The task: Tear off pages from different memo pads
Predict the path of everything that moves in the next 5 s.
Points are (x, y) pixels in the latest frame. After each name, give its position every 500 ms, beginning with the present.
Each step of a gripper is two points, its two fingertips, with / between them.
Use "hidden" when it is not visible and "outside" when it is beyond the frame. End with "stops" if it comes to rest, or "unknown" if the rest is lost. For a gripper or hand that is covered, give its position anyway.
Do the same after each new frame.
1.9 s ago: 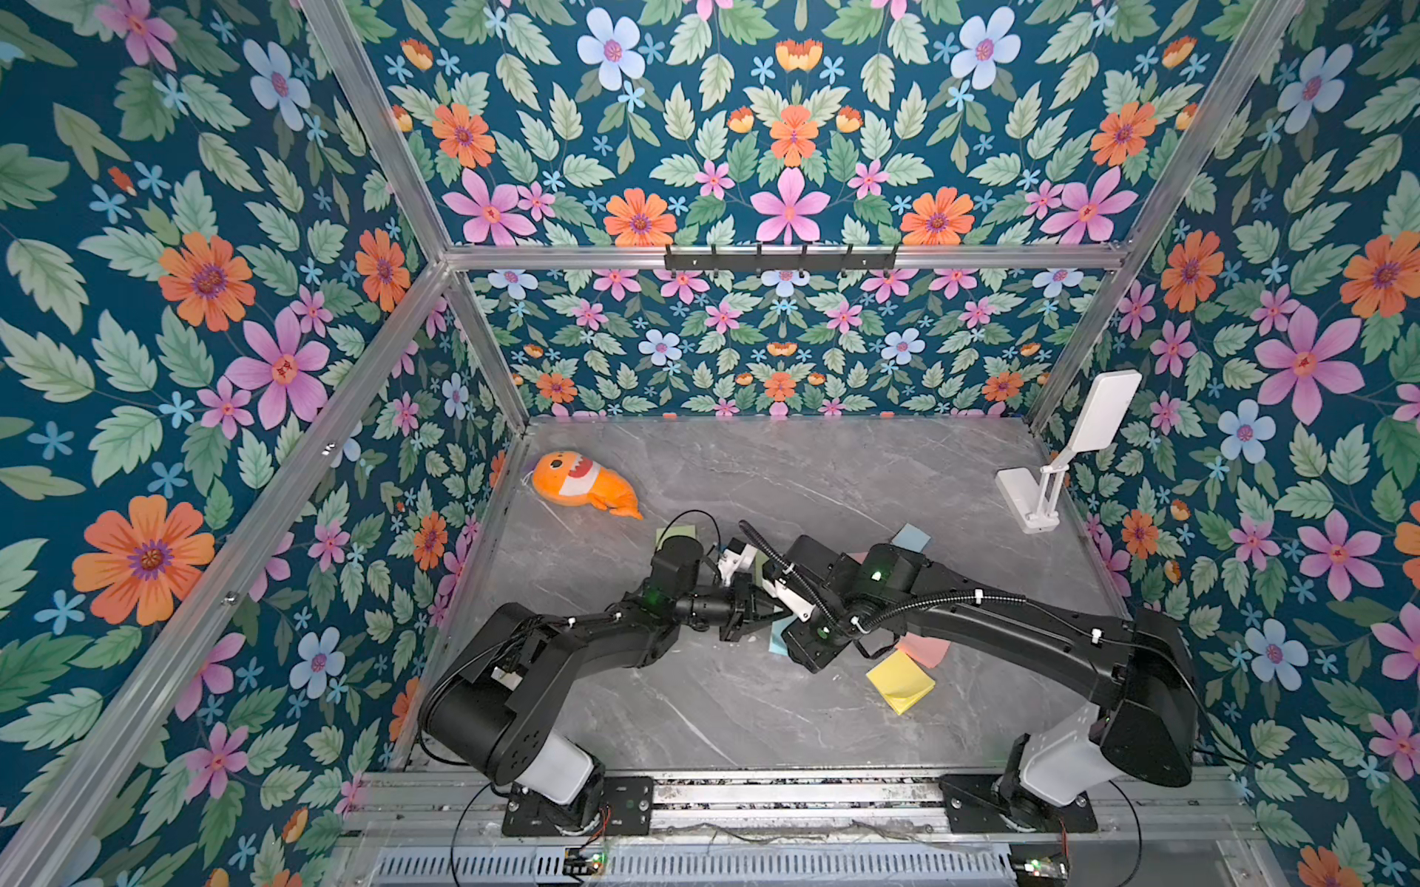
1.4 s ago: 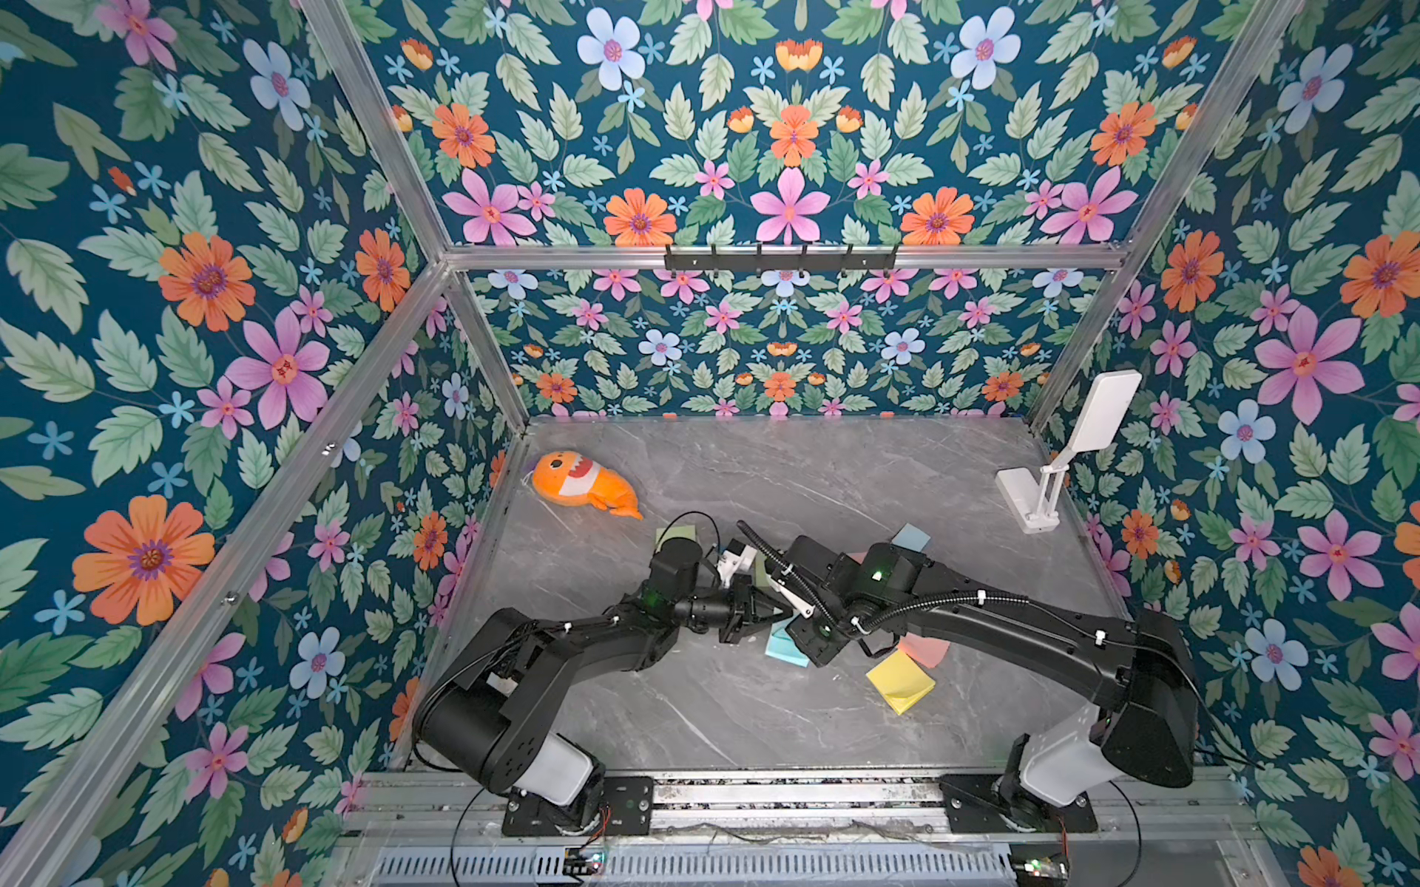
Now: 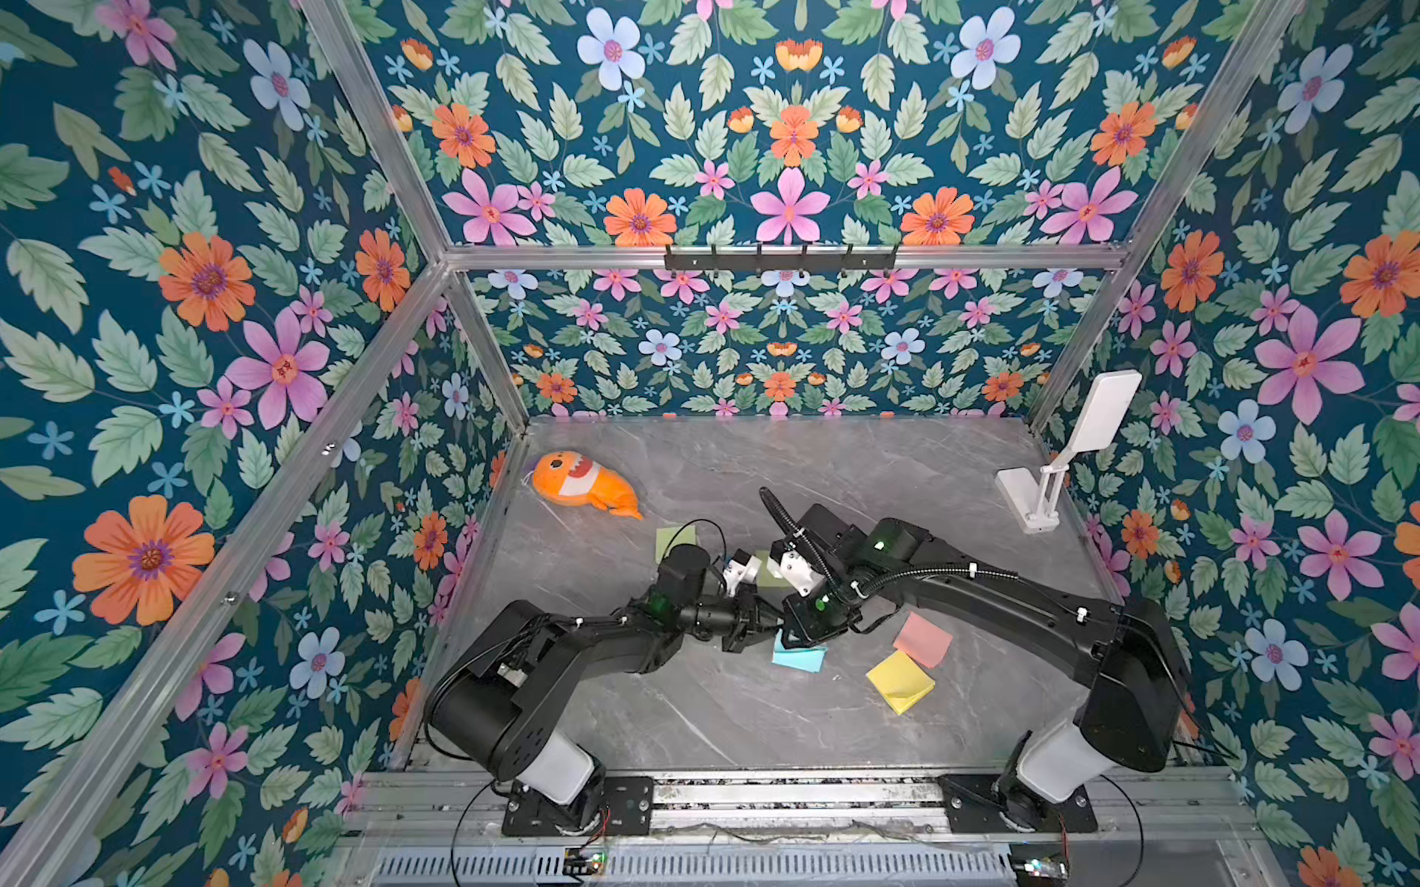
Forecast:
robot's right gripper: (784, 643)/(796, 639) (787, 641)/(794, 639) (795, 637)/(795, 637) (795, 639)/(806, 637) (793, 653)/(813, 640) (793, 670)/(814, 653) (793, 663)/(811, 650) (800, 653)/(801, 652) (808, 641)/(808, 641) (807, 657)/(824, 644) (796, 662)/(810, 650)

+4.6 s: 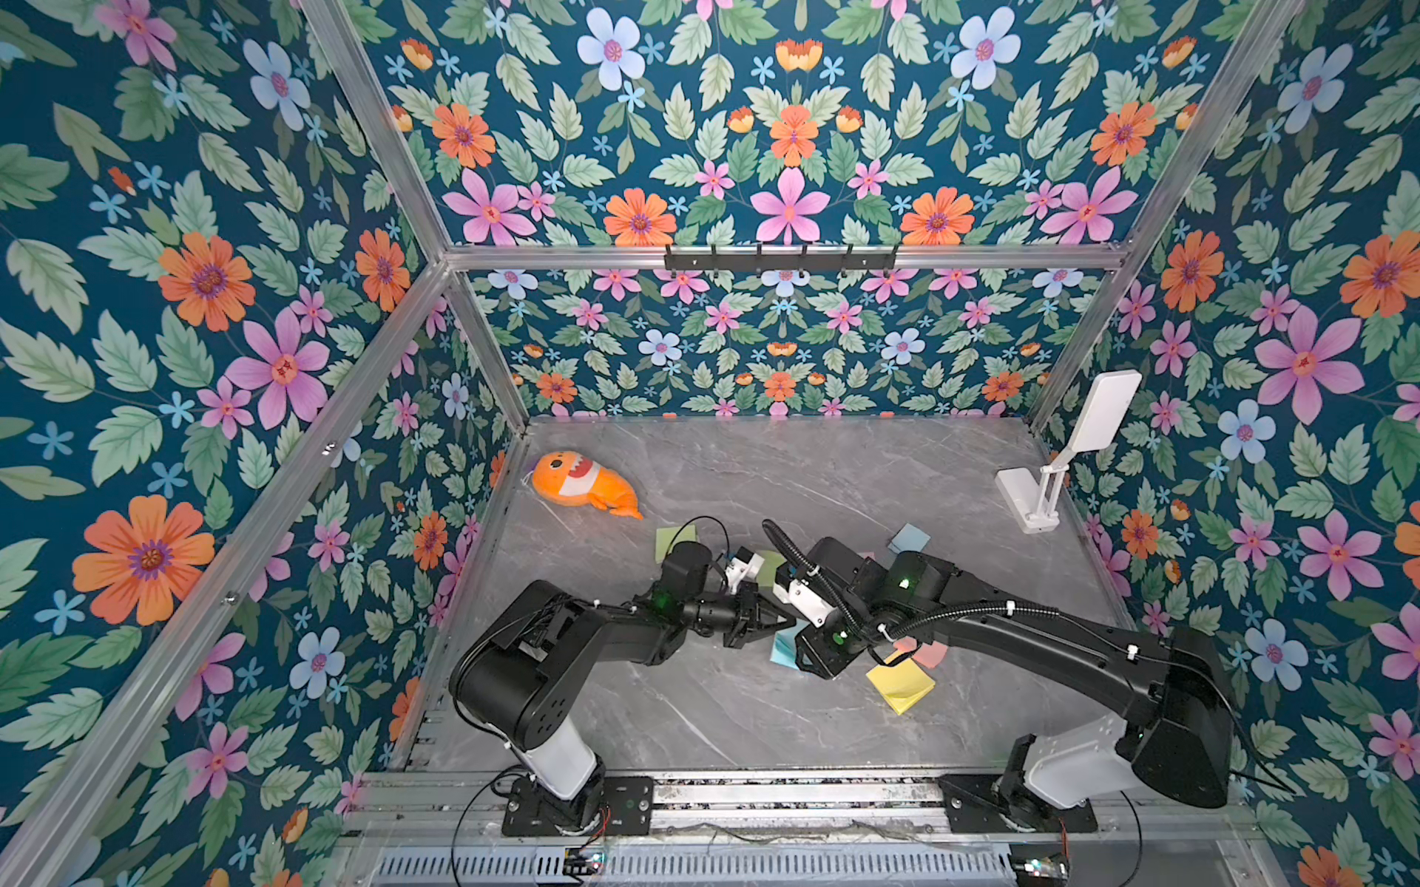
robot's left gripper: (795, 623)/(795, 623) (795, 623)/(796, 622) (793, 629)/(793, 628) (794, 629)/(794, 629) (795, 630)/(795, 630) (796, 630)/(797, 630) (798, 629)/(798, 629) (798, 629)/(798, 628) (797, 630)/(797, 629) (798, 622)/(801, 616) (769, 595)/(783, 592)
robot's right gripper: (800, 663)/(818, 649) (797, 663)/(810, 652) (797, 658)/(811, 649) (795, 663)/(809, 654) (792, 662)/(806, 654) (790, 661)/(803, 652) (792, 656)/(804, 646) (792, 664)/(804, 650) (804, 642)/(805, 642) (810, 631)/(810, 630) (819, 607)/(819, 606)

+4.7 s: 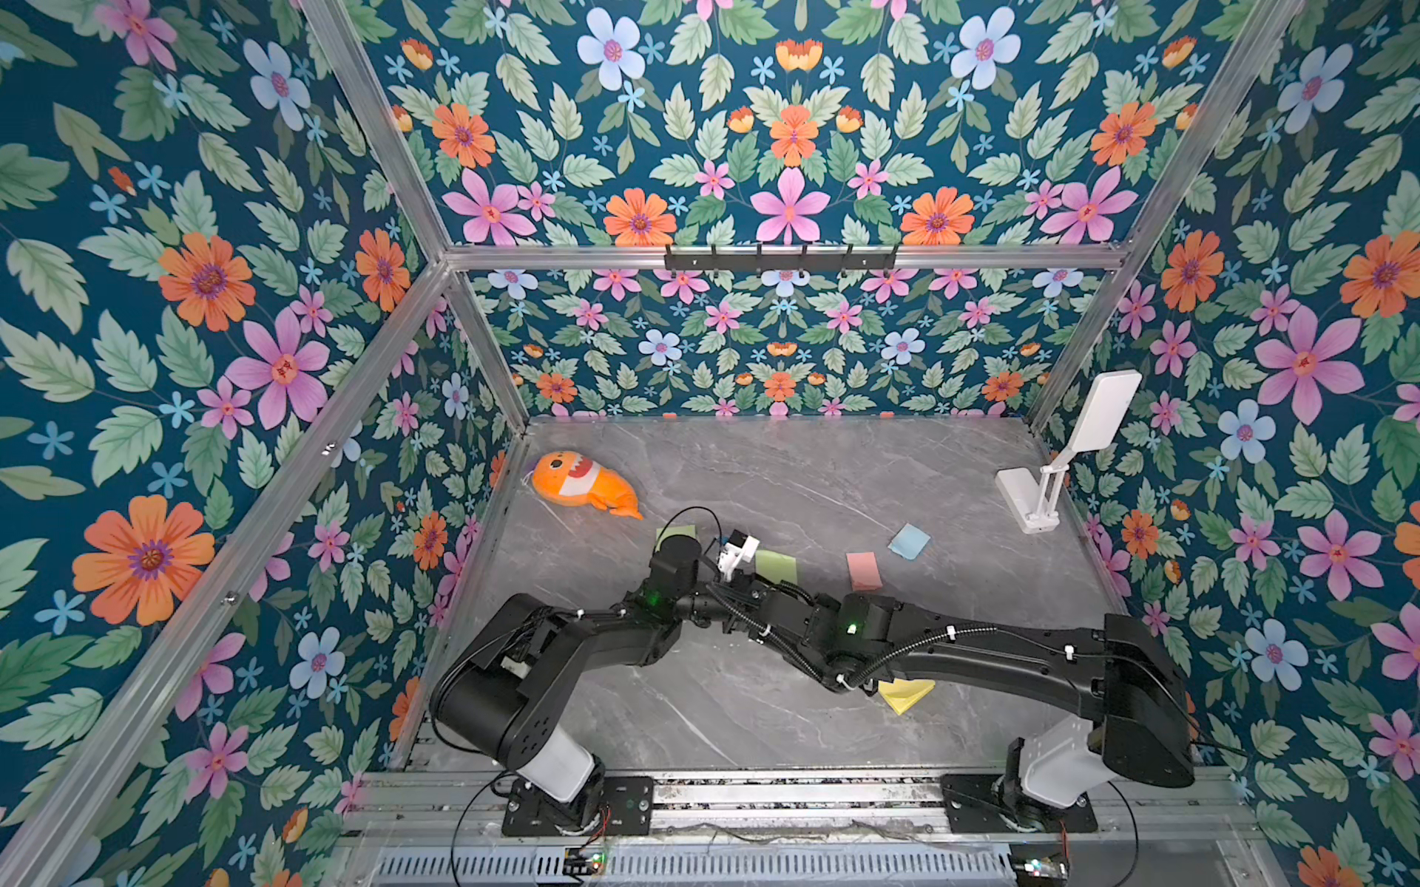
blue memo pad: hidden hidden (799, 605) (794, 600) (751, 596) (676, 602) (674, 603) (670, 594) (670, 594) hidden (670, 594)
robot's left gripper: (790, 609)/(796, 601) (761, 605)/(782, 609) (799, 596)/(806, 602) (806, 596)/(806, 596) (729, 588)/(730, 587) (675, 613)/(675, 613) (672, 615)/(672, 615) (650, 609)/(667, 597) (692, 575)/(718, 570) (829, 571)/(848, 572) (847, 583)/(855, 583)
robot's right gripper: (813, 625)/(813, 624) (818, 596)/(819, 596) (817, 593)/(817, 593) (847, 553)/(847, 552) (837, 573)/(838, 573) (786, 626)/(786, 625) (764, 637)/(784, 624) (836, 602)/(859, 600) (878, 584)/(899, 597) (874, 579)/(889, 593) (869, 578)/(877, 587)

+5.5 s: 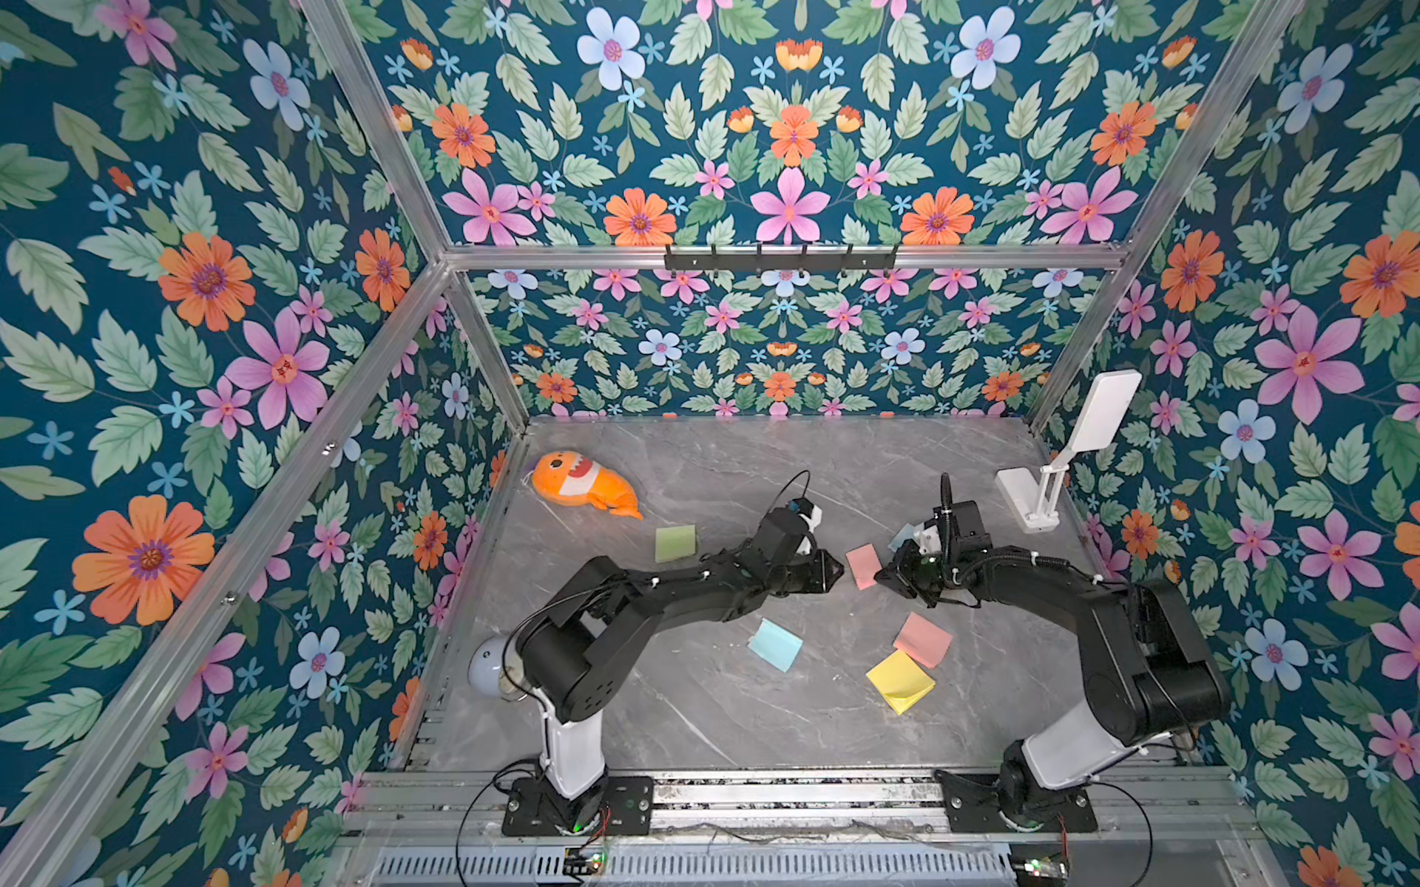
pink memo pad: (863, 565) (843, 554) (814, 550) (802, 554) (782, 575) (777, 595) (779, 607) stops
robot's left gripper: (833, 571)/(842, 571) (800, 557)/(822, 550) (803, 539)/(810, 537) (797, 534)/(798, 534) (776, 545)/(776, 544) (784, 573)/(785, 572) (787, 580)/(787, 579) stops
robot's right gripper: (876, 577)/(877, 578) (857, 560)/(857, 560) (826, 567)/(826, 567) (816, 573)/(816, 573) (810, 556)/(823, 560) (788, 611)/(814, 593) (780, 622)/(806, 601) (782, 620)/(807, 600) (774, 623)/(789, 611) (779, 622)/(790, 613) (769, 622)/(774, 618)

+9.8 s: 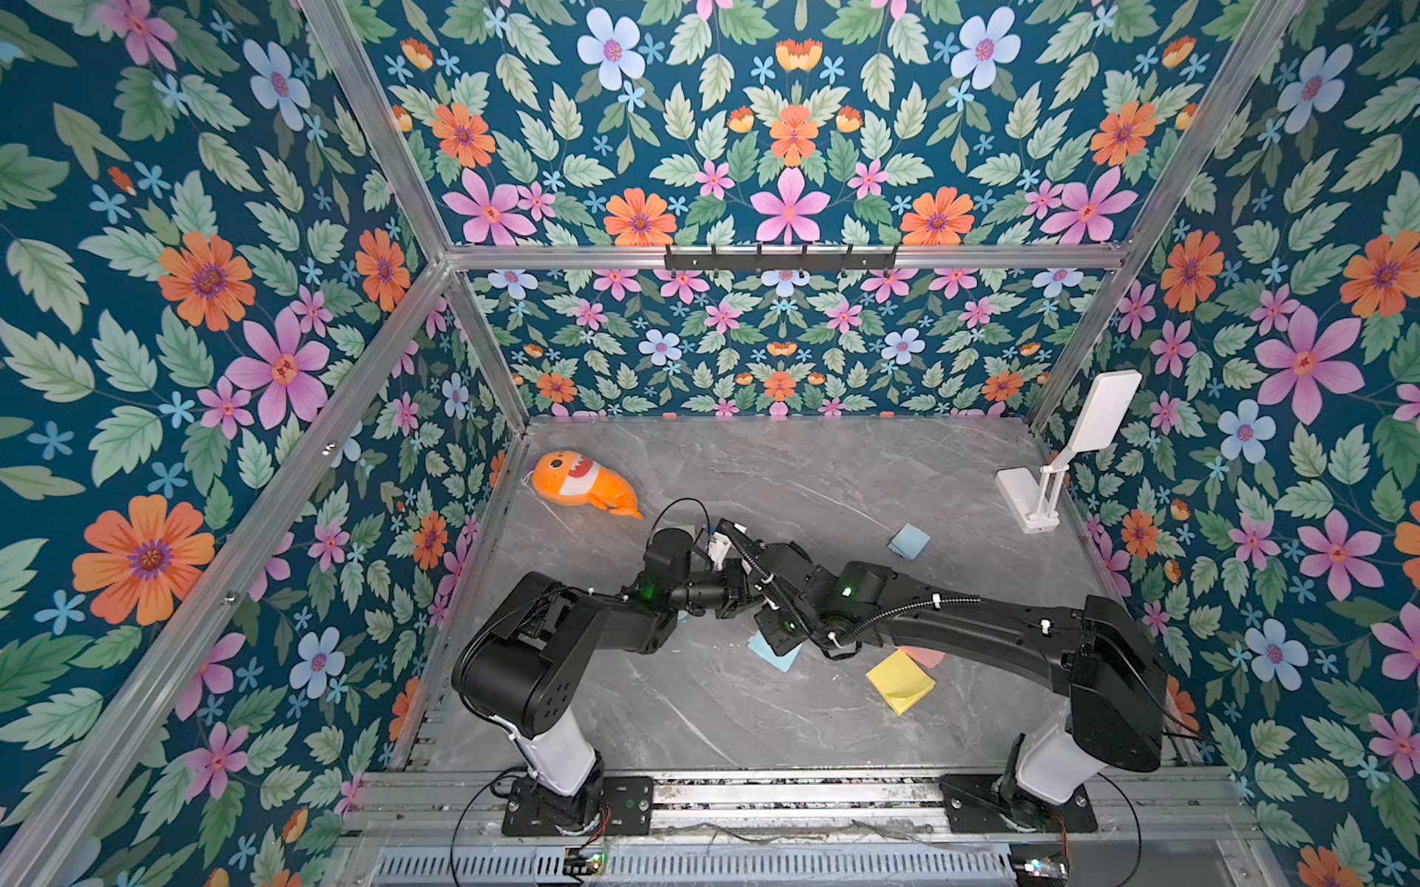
robot's right gripper: (770, 622)/(775, 618) (768, 615)/(776, 609) (764, 617)/(765, 616) (792, 602)/(792, 602) (798, 622)/(815, 607) (780, 628)/(800, 606) (792, 621)/(813, 599) (799, 654)/(815, 626) (800, 652)/(816, 625) (794, 649)/(811, 623) (801, 659)/(817, 633)

